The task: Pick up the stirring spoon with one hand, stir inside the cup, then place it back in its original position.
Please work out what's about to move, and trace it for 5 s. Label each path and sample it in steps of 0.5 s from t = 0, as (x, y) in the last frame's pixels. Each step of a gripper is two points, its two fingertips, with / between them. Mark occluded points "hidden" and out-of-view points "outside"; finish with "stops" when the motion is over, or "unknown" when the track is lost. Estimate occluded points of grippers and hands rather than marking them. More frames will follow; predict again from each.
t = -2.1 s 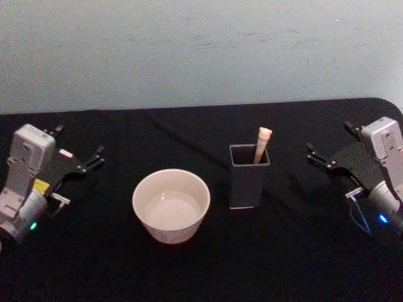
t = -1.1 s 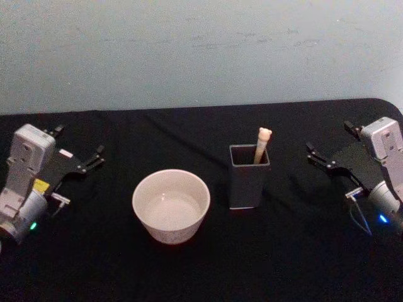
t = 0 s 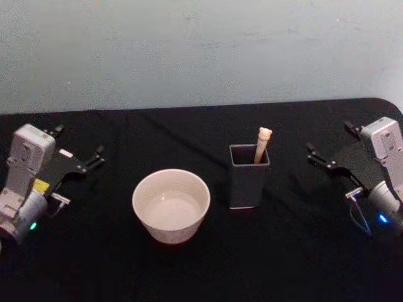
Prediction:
metal spoon with cream bear handle: (255, 167) (255, 167) (255, 167) (255, 167) (255, 167) (255, 167) (255, 167) (255, 167) (255, 167) (254, 163) (254, 141)
robot's right gripper: (311, 146)/(347, 126) (311, 146)/(347, 126) (311, 145)/(347, 125) (294, 146)/(326, 126) (266, 154)/(292, 131) (247, 151)/(272, 127) (245, 149)/(270, 125) (247, 147)/(268, 127) (253, 141)/(262, 132) (256, 138)/(261, 133) (257, 117)/(263, 111)

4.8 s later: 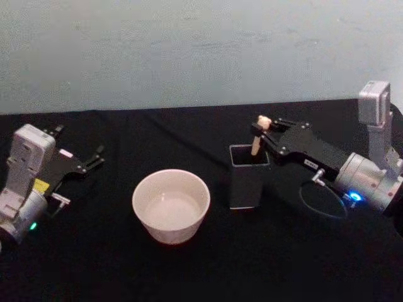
metal spoon with cream bear handle: (253, 155) (256, 120) (227, 113) (195, 135) (178, 160) (172, 174) (176, 175) (184, 189) (167, 193) (177, 179) (187, 176)
robot's right gripper: (256, 127)/(262, 122) (264, 92)/(270, 86) (242, 75)/(248, 68) (194, 109)/(199, 101) (173, 141)/(177, 133) (167, 155)/(172, 147) (171, 154)/(176, 146) (180, 168)/(185, 160) (162, 172)/(167, 164) (173, 152)/(178, 145) (181, 152)/(186, 145)

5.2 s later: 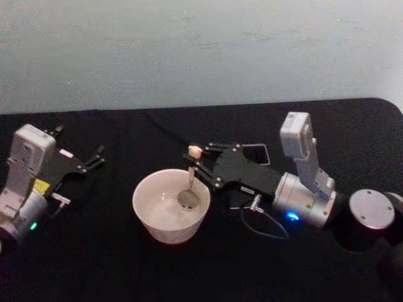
metal spoon with cream bear handle: (191, 178) (180, 204) (169, 190) (176, 181) (177, 180) (174, 180) (171, 181) (176, 184) (177, 195) (177, 206) (175, 184)
robot's right gripper: (187, 156)/(192, 149) (177, 185)/(181, 176) (160, 170)/(165, 162) (173, 158)/(179, 150) (185, 161)/(190, 153) (172, 187)/(176, 178) (163, 163)/(168, 155) (174, 157)/(179, 150) (185, 161)/(190, 153) (174, 187)/(178, 179) (161, 160)/(166, 152)

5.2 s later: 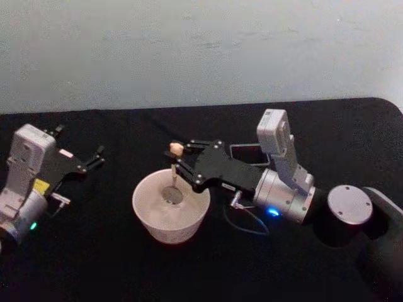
metal spoon with cream bear handle: (174, 175) (181, 169) (200, 126) (241, 113) (260, 126) (257, 141) (254, 154) (252, 163) (253, 167) stops
robot's right gripper: (168, 154)/(173, 146) (177, 148)/(183, 140) (198, 102)/(204, 94) (244, 85)/(250, 77) (264, 103)/(271, 95) (259, 116)/(265, 109) (256, 126)/(262, 121) (255, 136)/(262, 131) (255, 143)/(261, 138) (253, 142)/(263, 136) (246, 146)/(268, 130)

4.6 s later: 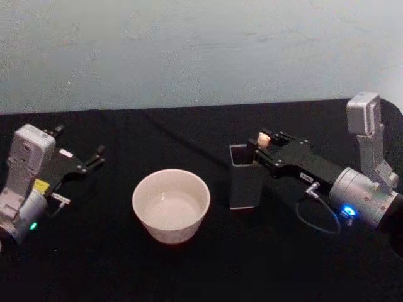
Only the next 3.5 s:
robot's right gripper: (252, 143)/(263, 134) (245, 147)/(270, 129) (255, 121)/(285, 101) (291, 110)/(328, 96) (284, 143)/(318, 129) stops

